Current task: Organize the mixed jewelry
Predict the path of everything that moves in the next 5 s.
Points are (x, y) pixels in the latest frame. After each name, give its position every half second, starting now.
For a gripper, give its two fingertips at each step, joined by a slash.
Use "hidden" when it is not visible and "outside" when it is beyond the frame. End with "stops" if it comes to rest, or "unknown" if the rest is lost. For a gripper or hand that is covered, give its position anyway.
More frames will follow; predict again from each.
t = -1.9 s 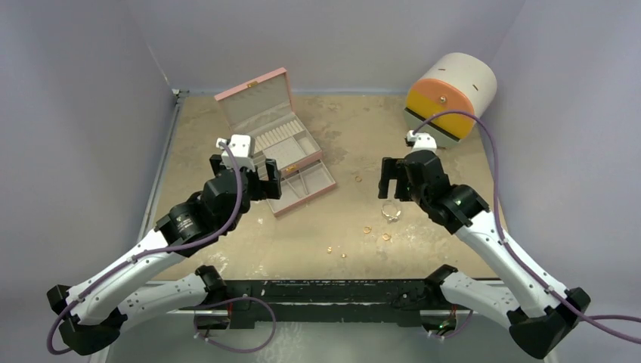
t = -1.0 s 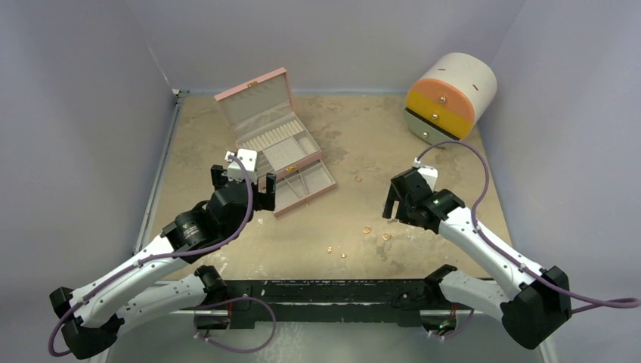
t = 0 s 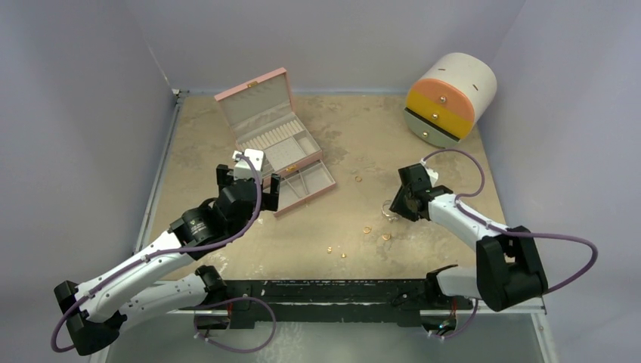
silver bracelet: (391, 211) (391, 211) (382, 200) (358, 175) (323, 165) (318, 171) (316, 174) (317, 179) stops
robot's right gripper: (394, 209)/(403, 214) (398, 212)/(398, 212) (392, 199)/(392, 199) (364, 171)/(364, 171) (333, 163)/(333, 163) (327, 171)/(327, 171) (322, 170)/(322, 170) (324, 177)/(324, 177) (321, 177)/(326, 176) (320, 170)/(328, 169) (315, 187)/(323, 185)

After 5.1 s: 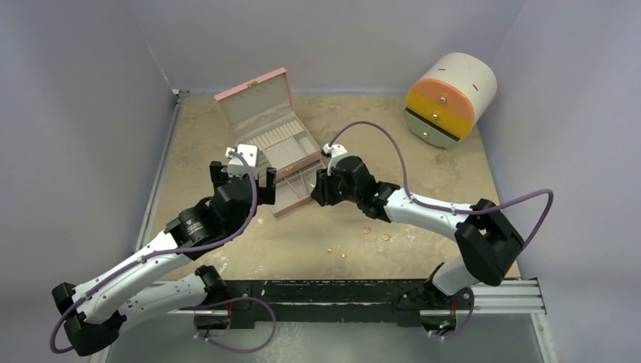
pink jewelry box drawer: (299, 188) (299, 188) (299, 188) (298, 188) (298, 187) (297, 185) (295, 184) (292, 177) (288, 169) (285, 165) (283, 163)
robot's right gripper: (312, 194)/(319, 191) (307, 201)/(315, 197) (304, 198)/(311, 195) (304, 201)/(311, 199) (303, 201)/(310, 199) (305, 199)/(306, 198) (303, 194)/(303, 194) (301, 185)/(301, 185) (296, 178)/(296, 178) (293, 172)/(293, 172) (291, 171)/(295, 170)

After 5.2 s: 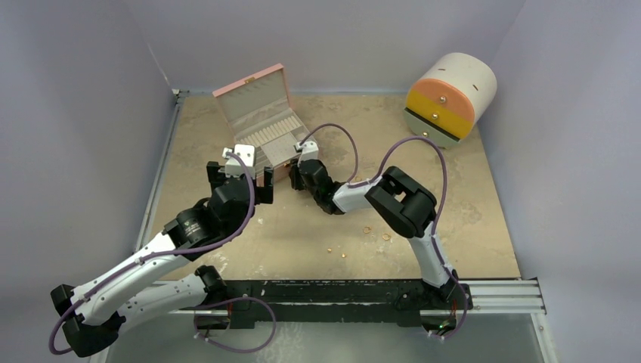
pink jewelry box: (267, 128) (267, 128) (267, 128) (267, 128) (267, 128) (267, 128) (267, 128) (268, 128) (276, 130) (295, 140) (303, 145)
pink jewelry box drawer: (282, 161) (282, 161) (282, 161) (282, 161) (282, 161) (282, 161) (282, 161) (282, 161) (288, 164) (304, 175) (310, 180)
robot's left gripper: (231, 172)/(267, 176) (231, 172)/(267, 176) (231, 172)/(267, 176) (231, 172)/(267, 176) (229, 172)/(265, 175) (220, 172)/(256, 173) (203, 173)/(241, 169) (203, 173)/(240, 169) (204, 173)/(241, 169) stops
robot's right gripper: (291, 172)/(297, 170) (288, 170)/(296, 167) (289, 172)/(297, 169) (298, 172)/(306, 169) (320, 142)/(329, 139) (306, 132)/(318, 127) (304, 139)/(315, 135) (310, 139)/(311, 139) (320, 144)/(320, 144) (337, 159)/(337, 159) (343, 168)/(346, 168)

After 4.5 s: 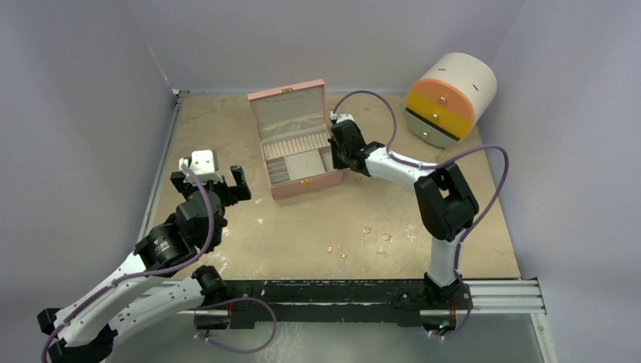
gold ring: (367, 230) (367, 230) (367, 230) (367, 230) (367, 230) (367, 230) (367, 230) (367, 230) (366, 230) (360, 226) (349, 214)
robot's left gripper: (204, 173)/(242, 169) (208, 172)/(245, 169) (209, 172)/(246, 170) (212, 172)/(249, 170) (213, 172)/(250, 171) (213, 172)/(251, 171) (213, 172)/(251, 171) (213, 172)/(251, 171) (214, 172)/(251, 171) (226, 173)/(263, 175) (262, 182)/(294, 187)
robot's right gripper: (338, 160)/(338, 160) (343, 168)/(346, 168) (344, 162)/(355, 162) (366, 191)/(377, 190) (368, 223)/(377, 222) (368, 223)/(374, 222) (368, 225)/(374, 225) (369, 225)/(372, 225) (370, 226)/(370, 226) (367, 224)/(367, 224) (352, 210)/(352, 210)

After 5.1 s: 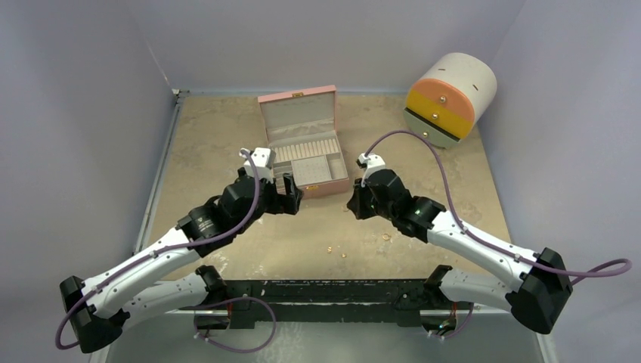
gold ring: (346, 210) (330, 195) (317, 190) (314, 192) (312, 194) (313, 195) (314, 194) (314, 191) stops
robot's left gripper: (273, 186)/(302, 191) (297, 193)/(314, 191) (307, 192)/(314, 188) (310, 192)/(313, 189) (312, 191)/(313, 189) (312, 192)/(312, 191) (311, 191)/(312, 190) (311, 188)/(312, 188) stops
robot's right gripper: (349, 204)/(349, 204) (334, 191)/(334, 191) (320, 185)/(320, 185) (319, 189)/(319, 189) (317, 190)/(317, 190) (317, 190)/(317, 190) (319, 191)/(325, 189) (328, 185)/(337, 181) (326, 184)/(330, 181) (321, 182)/(323, 180) (318, 183)/(319, 182)

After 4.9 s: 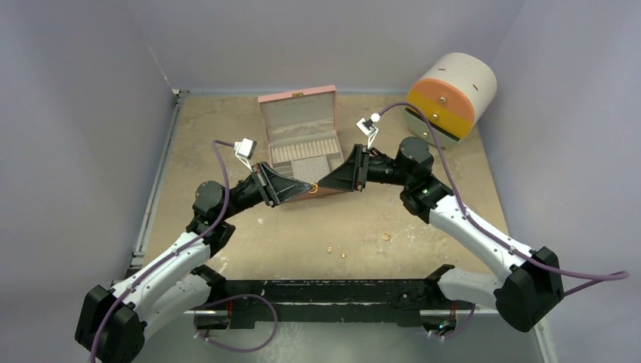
gold ring: (314, 189) (313, 189) (313, 189) (312, 189) (312, 189) (312, 171) (317, 154) (322, 147) hidden hidden hidden
robot's left gripper: (310, 184)/(310, 184) (310, 184)/(310, 184) (310, 185)/(310, 185) (310, 185)/(310, 185) (309, 185)/(309, 185) (297, 178)/(305, 178) (252, 174)/(270, 173) (232, 181)/(252, 179) (229, 184)/(248, 181) stops
robot's right gripper: (319, 182)/(320, 181) (315, 186)/(316, 185) (315, 185)/(316, 185) (315, 185)/(315, 185) (316, 184)/(316, 184) (314, 168)/(314, 168) (322, 148)/(322, 148) (323, 142)/(323, 142) (318, 144)/(318, 144) stops

